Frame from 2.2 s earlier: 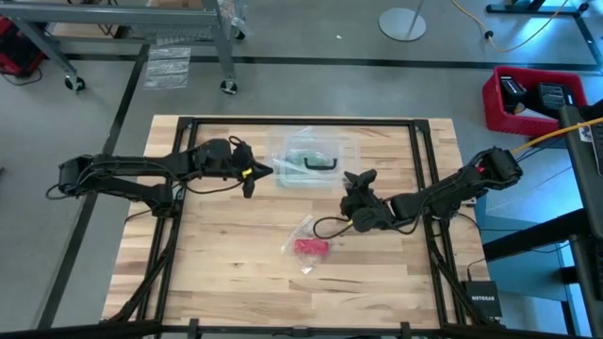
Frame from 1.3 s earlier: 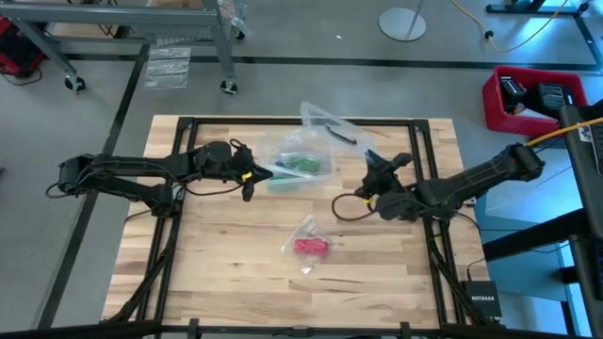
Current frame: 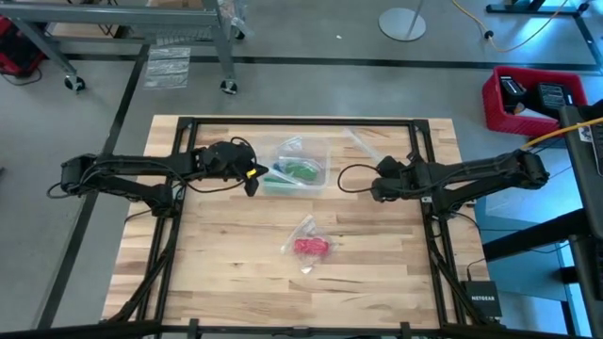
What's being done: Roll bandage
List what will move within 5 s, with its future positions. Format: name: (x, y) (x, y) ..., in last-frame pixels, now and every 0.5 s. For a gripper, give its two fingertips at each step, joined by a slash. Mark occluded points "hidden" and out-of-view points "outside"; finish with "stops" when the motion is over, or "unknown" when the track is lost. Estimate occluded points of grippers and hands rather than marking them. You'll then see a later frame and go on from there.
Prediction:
pink bandage in plastic bag: (309, 246) (309, 246) (309, 246) (309, 246) (309, 246) (309, 245) (309, 245) (301, 191) (296, 150) (298, 155) (297, 156)
robot's left gripper: (268, 170)/(268, 171) (269, 169)/(269, 170) (269, 169)/(270, 170) (269, 170)/(270, 171) (270, 174)/(270, 175) (271, 177)/(271, 178) (271, 185)/(272, 186) (259, 177)/(259, 177) stops
robot's right gripper: (387, 174)/(389, 172) (385, 173)/(387, 172) (376, 183)/(384, 174) (344, 219)/(347, 205) (322, 253)/(318, 237) (312, 256)/(311, 240) (313, 253)/(313, 240) (303, 224)/(305, 214) (301, 155)/(304, 146) (301, 161)/(306, 143) (296, 154)/(302, 141)

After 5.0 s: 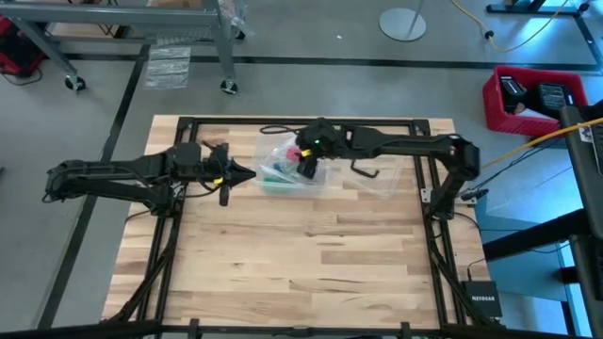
clear plastic container: (292, 166) (292, 166) (292, 166) (292, 166) (292, 166) (290, 166) (288, 166) (286, 167) (277, 164) stops
clear lid with black handle: (367, 167) (367, 167) (367, 167) (367, 167) (367, 167) (361, 183) (351, 211) (346, 224) (348, 225) (336, 231) (325, 236)
pink bandage in plastic bag: (297, 156) (297, 159) (297, 162) (297, 165) (297, 166) (296, 166) (294, 167) (293, 169) (284, 162) stops
robot's left gripper: (256, 175)/(256, 176) (257, 176)/(257, 177) (257, 176)/(257, 177) (262, 180)/(262, 181) (270, 195)/(270, 196) (270, 200)/(270, 201) (271, 198)/(271, 198) (281, 204)/(281, 204) (281, 205)/(281, 206) (274, 210)/(274, 211) (280, 232)/(280, 233)
robot's right gripper: (296, 154)/(302, 141) (290, 172)/(294, 165) (296, 159)/(299, 150) (342, 166)/(346, 157) (359, 174)/(365, 168) (361, 195)/(366, 188) (350, 233)/(353, 225) (343, 233)/(346, 224) (353, 225)/(355, 216) (345, 236)/(347, 227) (320, 246)/(322, 237)

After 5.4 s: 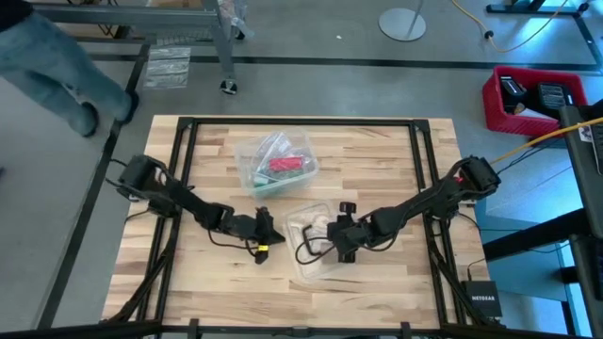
robot's left gripper: (284, 240)/(284, 241) (289, 227)/(289, 228) (293, 232)/(293, 233) (289, 239)/(289, 240) stops
robot's right gripper: (331, 237)/(332, 227) (327, 253)/(329, 244) (308, 254)/(306, 243) (308, 247)/(304, 238) (308, 247)/(305, 239) (307, 244)/(305, 239) (307, 244)/(304, 238) (308, 243)/(305, 238) (309, 243)/(303, 235) (309, 244)/(305, 239) (308, 244)/(306, 240)

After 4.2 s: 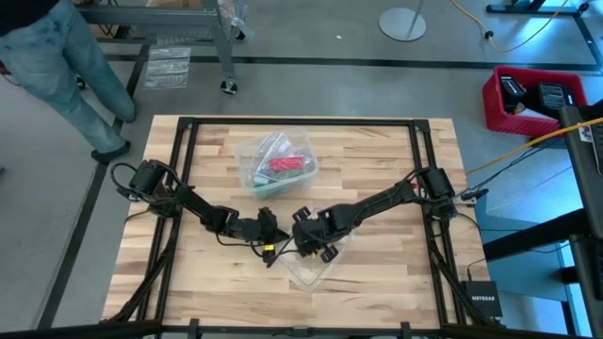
robot's left gripper: (288, 238)/(289, 239) (288, 238)/(289, 239) (288, 238)/(289, 239) (288, 238)/(289, 239) (289, 238)/(289, 238) (288, 237)/(288, 237) (289, 237)/(289, 238) (296, 243)/(296, 244) (291, 236)/(291, 236) (274, 257)/(274, 258) (271, 269)/(271, 269)
robot's right gripper: (309, 244)/(304, 237) (309, 245)/(305, 239) (308, 243)/(306, 240) (311, 250)/(306, 243) (303, 242)/(302, 241) (298, 233)/(298, 233) (314, 233)/(314, 232) (321, 241)/(321, 239) (333, 231)/(333, 229) (336, 225)/(338, 216) (334, 231)/(337, 222)

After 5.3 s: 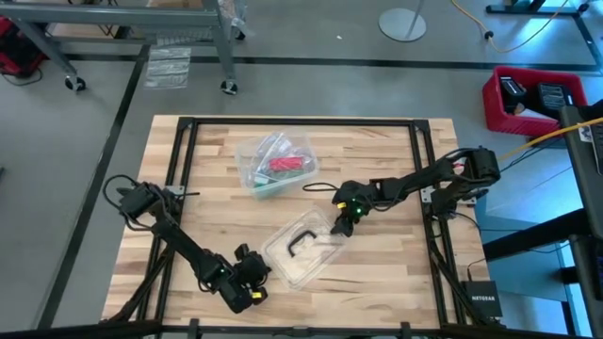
clear lid with black handle: (304, 248) (306, 248) (305, 246) (300, 220) (298, 205) (299, 201) (297, 196) (297, 196) (297, 199) (301, 207) (289, 177)
robot's left gripper: (272, 265)/(272, 266) (273, 263)/(273, 263) (275, 262)/(276, 263) (259, 256)/(259, 257) (261, 245)/(262, 246) (281, 241)/(281, 251) (300, 220)/(302, 229) (300, 209)/(302, 216) (301, 206)/(304, 213) (302, 214)/(302, 215) (284, 189)/(284, 191)
robot's right gripper: (332, 236)/(336, 228) (325, 242)/(326, 234) (324, 240)/(324, 240) (322, 214)/(322, 214) (323, 207)/(323, 206) (323, 207)/(323, 207) (321, 207)/(322, 206) (321, 210)/(321, 209) (320, 210)/(320, 209) (321, 217)/(322, 211) (345, 189)/(347, 179)

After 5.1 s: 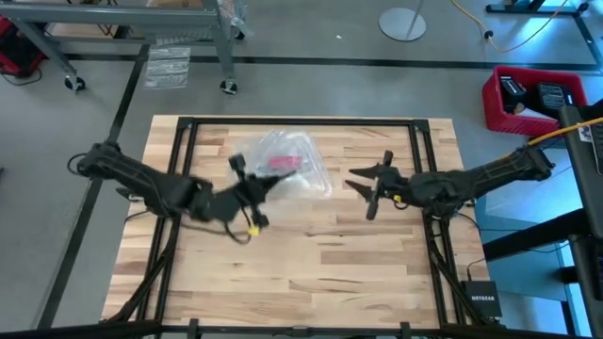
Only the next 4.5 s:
clear lid with black handle: (286, 170) (274, 140) (275, 149) (276, 151) (276, 153) (276, 155) stops
robot's left gripper: (279, 178)/(280, 179) (274, 145)/(274, 147) (275, 145)/(276, 146) (275, 151)/(275, 153) (278, 150)/(279, 152) (278, 152)/(278, 154) (273, 151)/(274, 152) (270, 152)/(271, 154) (272, 155)/(273, 157) (271, 151)/(273, 159)
robot's right gripper: (346, 181)/(349, 171) (332, 177)/(335, 169) (327, 185)/(330, 176) stops

